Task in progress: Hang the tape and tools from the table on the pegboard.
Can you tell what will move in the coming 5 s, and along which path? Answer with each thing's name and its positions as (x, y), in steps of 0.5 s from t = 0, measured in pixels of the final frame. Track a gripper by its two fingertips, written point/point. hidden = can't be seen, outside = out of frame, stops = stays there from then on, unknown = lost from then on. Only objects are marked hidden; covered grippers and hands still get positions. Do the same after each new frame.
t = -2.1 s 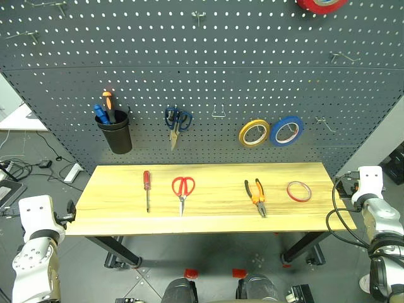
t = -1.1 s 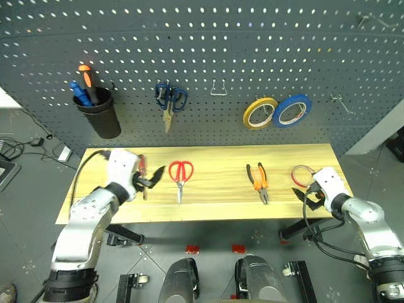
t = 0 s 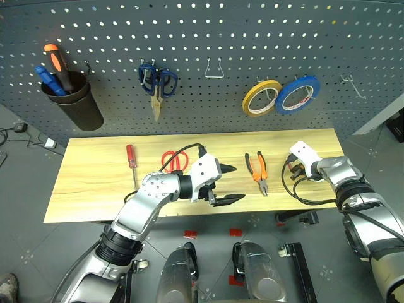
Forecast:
red tape roll: (301, 165) (335, 132) (367, 79) (359, 91) (347, 98) (350, 97) (347, 93) (346, 93) (346, 93) (348, 94) (350, 95)
orange-handled pliers: (258, 172) (260, 173) (257, 172) (256, 171) (256, 171) (258, 171) (258, 170) (255, 166) (237, 119) (216, 59) (214, 50)
left gripper: (246, 196)/(237, 169) (273, 163)/(258, 136) (292, 152)/(277, 123) (282, 157)/(267, 129) (242, 180)/(230, 155) (201, 209)/(193, 184) (198, 212)/(190, 186) (199, 204)/(190, 180) (191, 182)/(176, 161) (185, 161)/(165, 143) (192, 146)/(171, 130)
right gripper: (290, 170)/(299, 165) (324, 144)/(331, 141) (341, 91)/(349, 89) (335, 100)/(348, 99) (303, 130)/(327, 127) (256, 157)/(278, 155) (249, 167)/(268, 163) (250, 163)/(260, 162) (231, 127)/(244, 124) (210, 74)/(229, 68) (206, 63)/(229, 54)

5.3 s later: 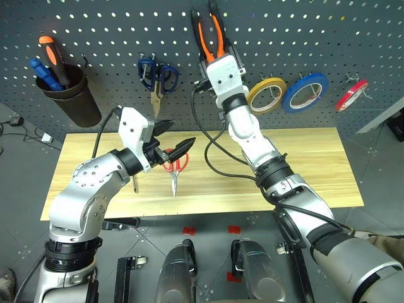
orange-handled pliers: (213, 45) (219, 54) (227, 56) (229, 57) (229, 57) (229, 57) (227, 56) (223, 56) (219, 56) (217, 56) (216, 56)
red-handled scissors: (175, 166) (175, 165) (179, 164) (180, 164) (180, 164) (178, 164) (181, 151) (168, 124) (158, 100) (152, 92) (153, 91)
left gripper: (196, 137)/(175, 121) (195, 143)/(175, 128) (193, 165)/(170, 161) (192, 178)/(167, 177) (188, 178)/(173, 178) (181, 175)/(173, 174) (178, 164)/(173, 163) (163, 140)/(158, 138) (152, 119)/(146, 117) (161, 129)/(145, 121) (136, 157)/(114, 154)
right gripper: (205, 57)/(230, 46) (203, 83)/(230, 75) (199, 149)/(218, 131) (204, 186)/(218, 163) (207, 190)/(220, 166) (209, 187)/(222, 163) (209, 171)/(227, 145) (214, 151)/(238, 123) (210, 131)/(239, 101) (202, 126)/(232, 96) (189, 162)/(212, 139)

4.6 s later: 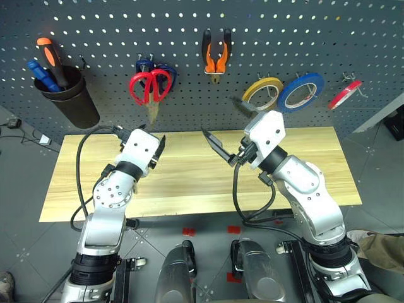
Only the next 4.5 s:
red tape roll: (345, 95) (343, 94) (354, 86) (357, 84) (354, 87) (345, 99) (337, 104) (331, 106) (325, 107) (323, 108)
orange-handled pliers: (216, 56) (216, 56) (217, 42) (215, 39) (217, 43) (221, 58) (218, 67) (215, 71) (212, 74) (211, 75)
red-handled scissors: (150, 92) (153, 90) (148, 81) (143, 80) (147, 82) (157, 90) (158, 97) (158, 100) stops
red-handled screwdriver: (130, 163) (130, 162) (126, 157) (119, 157) (109, 145) (78, 78) (34, 38) (37, 46) (62, 72) (74, 84)
left gripper: (165, 134)/(145, 124) (129, 162)/(106, 162) (131, 152)/(109, 153) (123, 153)/(115, 153) (115, 141)/(107, 140) (86, 77)/(76, 76) (40, 24)/(29, 27) (40, 23)/(20, 24) (59, 37)/(27, 35) (72, 45)/(25, 40)
right gripper: (201, 127)/(231, 97) (186, 170)/(208, 150) (177, 163)/(201, 144) (173, 166)/(196, 143) (169, 168)/(187, 136) (179, 147)/(199, 118) (180, 130)/(203, 104) (178, 128)/(201, 100) (174, 129)/(198, 99) (172, 131)/(195, 100)

